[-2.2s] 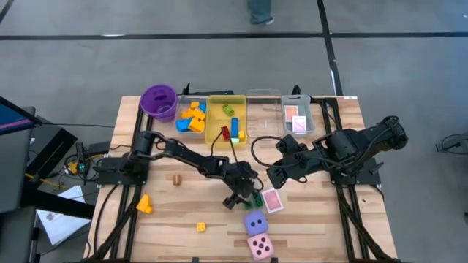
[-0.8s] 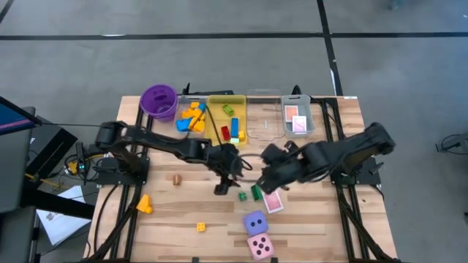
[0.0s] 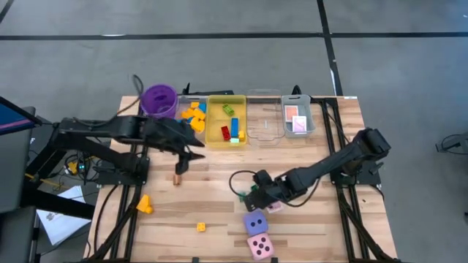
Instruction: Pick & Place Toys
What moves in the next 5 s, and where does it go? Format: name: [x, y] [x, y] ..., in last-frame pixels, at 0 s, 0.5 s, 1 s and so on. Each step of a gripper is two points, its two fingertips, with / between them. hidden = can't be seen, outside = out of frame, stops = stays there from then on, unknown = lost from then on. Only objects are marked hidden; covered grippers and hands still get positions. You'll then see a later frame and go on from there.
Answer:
long green brick: [256, 192] hidden [256, 192] hidden hidden [252, 193] [251, 193] [246, 196] hidden hidden hidden
robot's left gripper: [205, 146]/[205, 156] [195, 136]/[196, 145] [199, 139]/[201, 147] [198, 139]/[201, 147] [198, 139]/[201, 147] [198, 139]/[201, 147] [198, 139]/[201, 147] [198, 139]/[201, 148] [198, 139]/[200, 148] [190, 135]/[192, 144] [178, 128]/[180, 136]
robot's right gripper: [250, 200]/[256, 197] [253, 196]/[262, 191] [253, 191]/[263, 186] [251, 195]/[259, 191] [251, 194]/[259, 191] [252, 199]/[260, 194] [252, 194]/[257, 191] [247, 202]/[254, 198] [245, 200]/[247, 197] [231, 152]/[235, 149] [227, 114]/[231, 111]

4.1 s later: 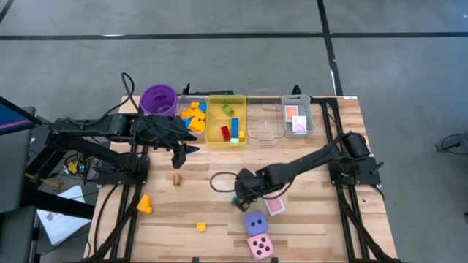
robot's left gripper: [197, 139]/[200, 148] [187, 133]/[189, 141] [178, 128]/[180, 136] [187, 132]/[189, 140] [213, 157]/[213, 167] [228, 176]/[228, 186] [252, 175]/[248, 188] [246, 184]/[240, 202] [254, 193]/[249, 211] [237, 186]/[232, 202] [218, 171]/[218, 186]
robot's right gripper: [243, 195]/[246, 192] [230, 140]/[234, 137] [222, 111]/[226, 108] [218, 127]/[225, 119] [251, 146]/[261, 137] [288, 144]/[299, 134] [294, 145]/[304, 134] [294, 145]/[304, 134] [294, 145]/[304, 135] [294, 145]/[304, 134] [294, 141]/[304, 131]

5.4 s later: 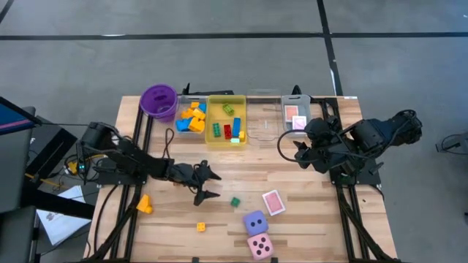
small green brick: [235, 202] [235, 202] [235, 202] [235, 202] [237, 191] [240, 177] [233, 137] [228, 128] stops
robot's left gripper: [221, 180]/[220, 196] [224, 186]/[222, 201] [237, 196]/[231, 211] [239, 197]/[233, 212] [238, 200]/[234, 210] [241, 195]/[239, 201] [231, 122]/[235, 128] [223, 107]/[231, 115] [231, 173]/[227, 184] [204, 220]/[195, 232] [202, 215]/[195, 229]
robot's right gripper: [294, 141]/[304, 131] [293, 141]/[304, 131] [293, 142]/[304, 132] [293, 143]/[303, 133] [293, 143]/[303, 133] [293, 143]/[303, 133] [289, 143]/[300, 134] [289, 147]/[299, 138] [288, 156]/[297, 145] [281, 164]/[290, 152] [278, 167]/[287, 155]

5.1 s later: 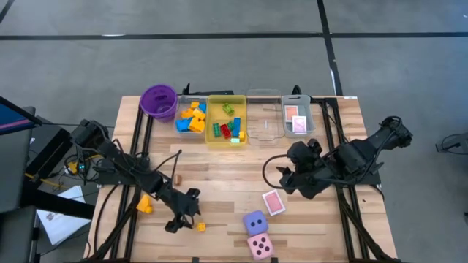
small yellow brick: [201, 227] [201, 227] [201, 227] [204, 229] [204, 229] [204, 229] [204, 229] [206, 212] [214, 137] hidden [212, 140]
robot's left gripper: [199, 216]/[192, 229] [197, 213]/[190, 226] [201, 210]/[195, 223] [204, 220]/[197, 232] [207, 226]/[198, 239] [212, 232]/[204, 244] [209, 232]/[205, 239] [216, 213]/[214, 220] [222, 134]/[225, 140] [213, 102]/[221, 110] [217, 132]/[219, 145]
robot's right gripper: [277, 167]/[286, 156] [275, 167]/[285, 157] [275, 166]/[285, 157] [275, 168]/[285, 159] [275, 168]/[285, 158] [275, 168]/[285, 159] [276, 169]/[285, 159] [276, 169]/[285, 159] [275, 170]/[285, 159] [274, 170]/[283, 159] [268, 173]/[277, 163]

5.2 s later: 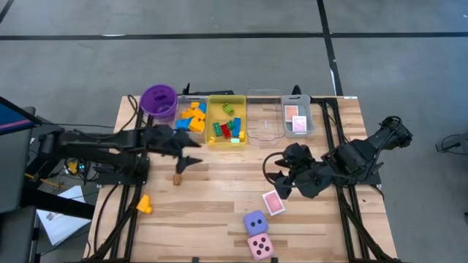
brown wooden toy: [177, 180] [177, 180] hidden hidden [177, 180] [177, 180] hidden hidden hidden hidden [215, 141]
robot's left gripper: [203, 147]/[204, 160] [182, 162]/[184, 176] [180, 167]/[182, 182] [179, 170]/[179, 186] [176, 171]/[176, 187] [175, 172]/[176, 187] [176, 173]/[178, 188] [177, 173]/[179, 187] [178, 176]/[179, 185] [196, 176]/[197, 184] [220, 136]/[224, 143]

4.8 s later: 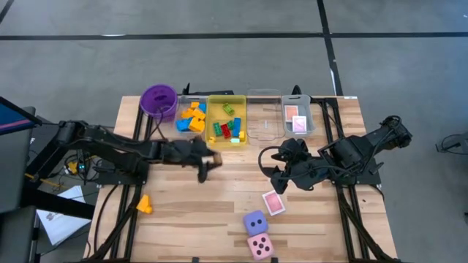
small green brick: [230, 126] [230, 126] [232, 121] [233, 116] stops
brown wooden toy: [217, 159] [211, 115] hidden hidden hidden hidden hidden hidden hidden hidden hidden
robot's left gripper: [220, 156]/[222, 164] [214, 112]/[220, 117] [224, 107]/[231, 114] [225, 105]/[228, 110] [206, 110]/[200, 116] [204, 137]/[190, 145] [197, 169]/[195, 183] [157, 183]/[165, 193] [144, 194]/[156, 202] [139, 203]/[152, 209] [139, 203]/[152, 208]
robot's right gripper: [263, 168]/[271, 157] [263, 168]/[271, 157] [263, 170]/[271, 159] [264, 173]/[271, 162] [255, 174]/[261, 162] [252, 166]/[255, 152] [246, 167]/[250, 154] [235, 171]/[240, 159] [233, 177]/[237, 164] [236, 178]/[241, 165] [236, 178]/[241, 165]

